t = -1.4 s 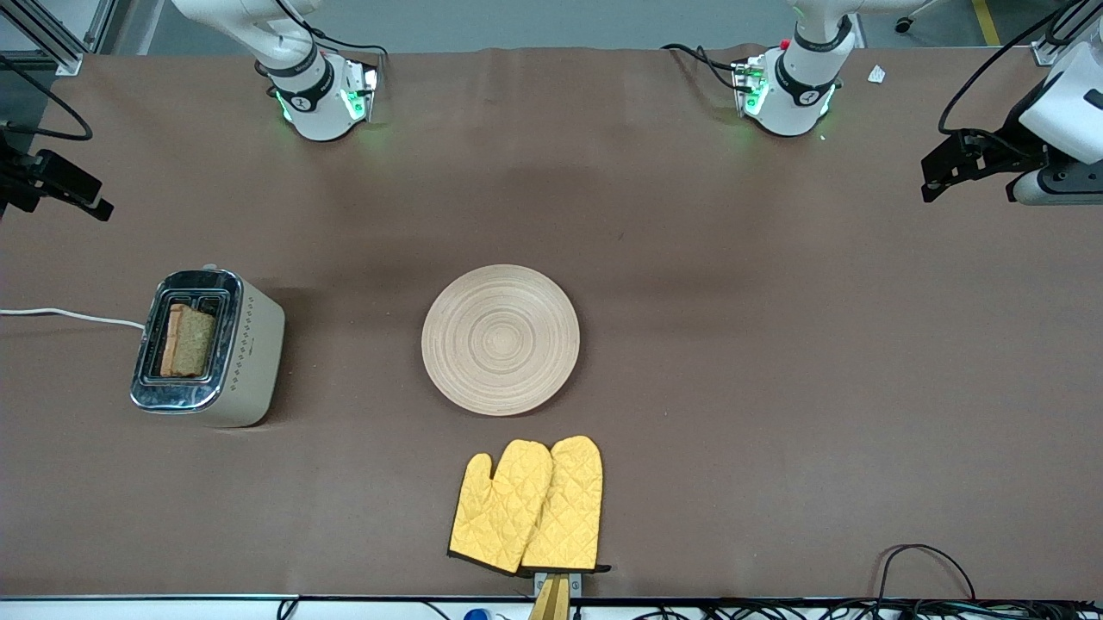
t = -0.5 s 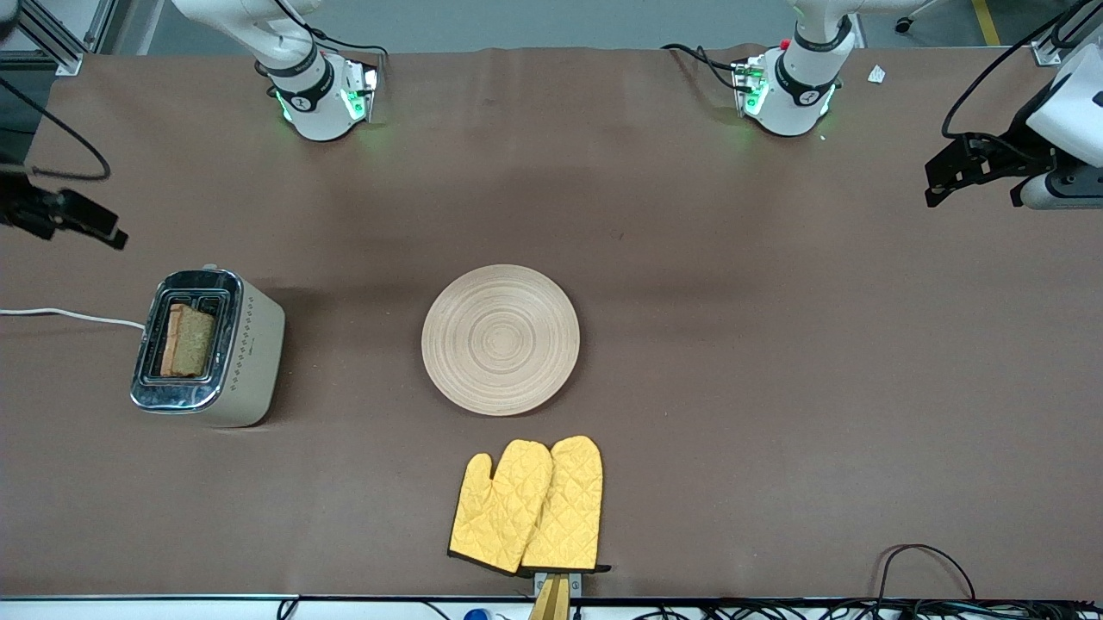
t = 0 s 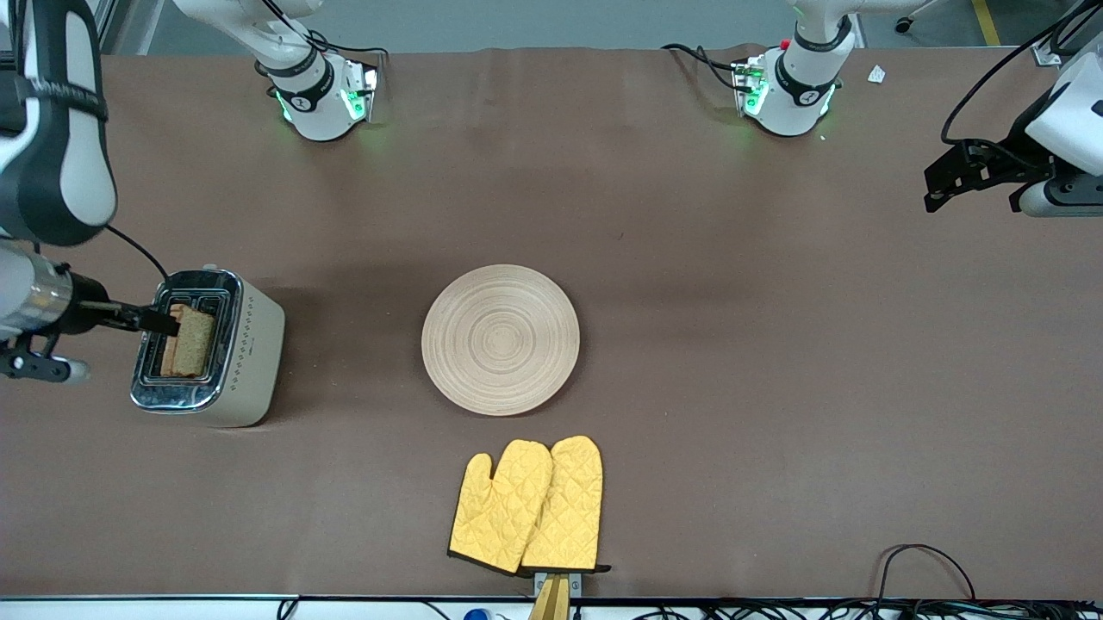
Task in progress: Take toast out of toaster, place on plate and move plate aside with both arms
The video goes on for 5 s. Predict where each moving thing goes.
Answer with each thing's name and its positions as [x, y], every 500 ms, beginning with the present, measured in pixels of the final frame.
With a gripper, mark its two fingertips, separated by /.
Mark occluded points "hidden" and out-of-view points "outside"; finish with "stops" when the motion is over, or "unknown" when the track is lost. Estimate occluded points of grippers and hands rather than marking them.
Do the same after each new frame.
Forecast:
slice of toast: [186, 341] [186, 341] [185, 341] [206, 339] [287, 333] [367, 327] [427, 334] [482, 344] [492, 352] stops
robot's left gripper: [930, 207]/[1007, 206] [929, 207]/[1006, 207] [924, 211]/[1001, 211] [883, 221]/[953, 226] [853, 238]/[916, 244] [818, 261]/[873, 268] [781, 284]/[828, 291] [758, 311]/[800, 317] [755, 316]/[796, 322] [749, 320]/[788, 324] [719, 329]/[753, 336]
robot's right gripper: [116, 318]/[173, 328] [155, 334]/[202, 340] [173, 337]/[186, 338] [156, 325]/[162, 325] [194, 301]/[199, 302] [351, 312]/[356, 314] [429, 320]/[433, 322] [474, 336]/[482, 339] [485, 333]/[522, 351] [406, 360]/[454, 382] [222, 359]/[275, 381]

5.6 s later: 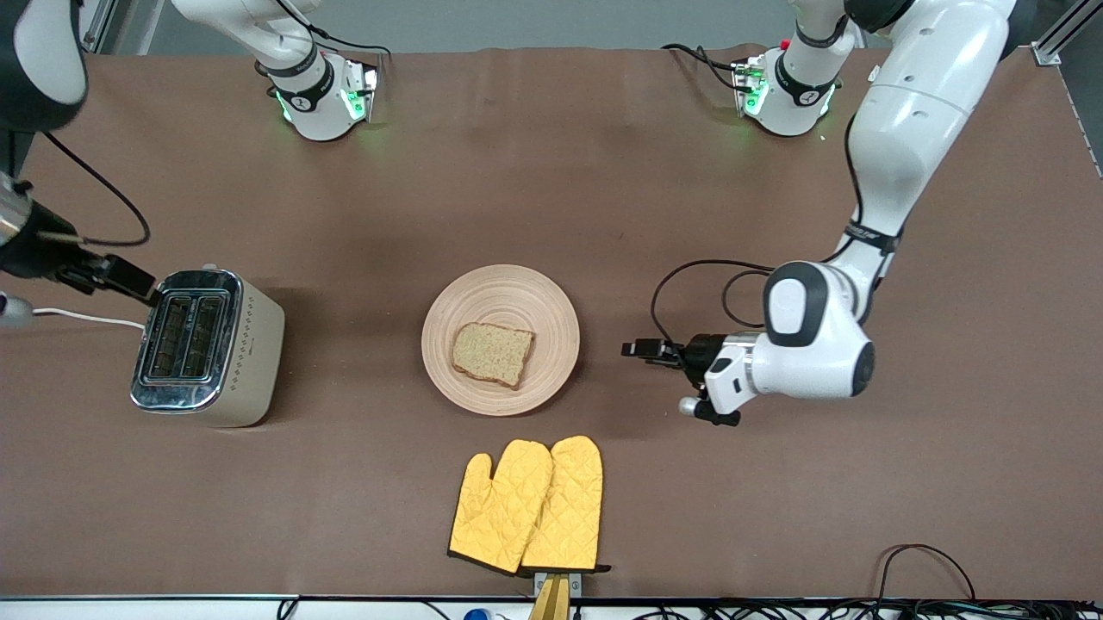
slice of toast: [491, 355] [491, 355] [491, 355] [492, 359] [493, 362] [549, 380] [627, 398] [734, 403] [795, 400] [804, 394] [805, 393]
round wooden plate: [500, 339] [500, 339] [500, 339] [501, 343] [501, 347] [560, 364] [639, 383] [747, 387] [807, 385] [813, 378] [813, 377]
robot's left gripper: [623, 350]/[645, 357] [573, 353]/[593, 358] [565, 347]/[580, 350] [557, 341]/[563, 343] [560, 350]/[564, 351] [595, 368]/[598, 369] [724, 390]/[726, 392] [846, 394]/[848, 395] [888, 381]/[889, 382] [882, 372]/[882, 373] [917, 372]/[925, 379]
robot's right gripper: [95, 289]/[155, 301] [45, 234]/[112, 244] [56, 226]/[123, 236] stops

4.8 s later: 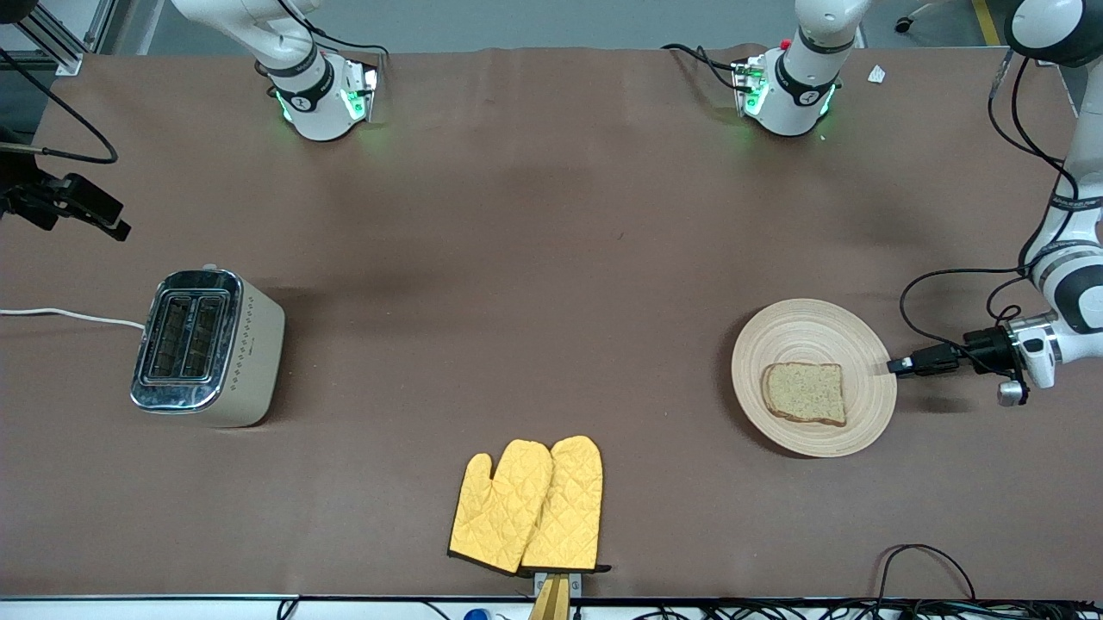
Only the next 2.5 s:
robot's left gripper: [891, 369]/[894, 374] [960, 381]/[981, 388] [1007, 345]/[1059, 351] [992, 270]/[1066, 276] [957, 205]/[1039, 212] [938, 175]/[1016, 181]

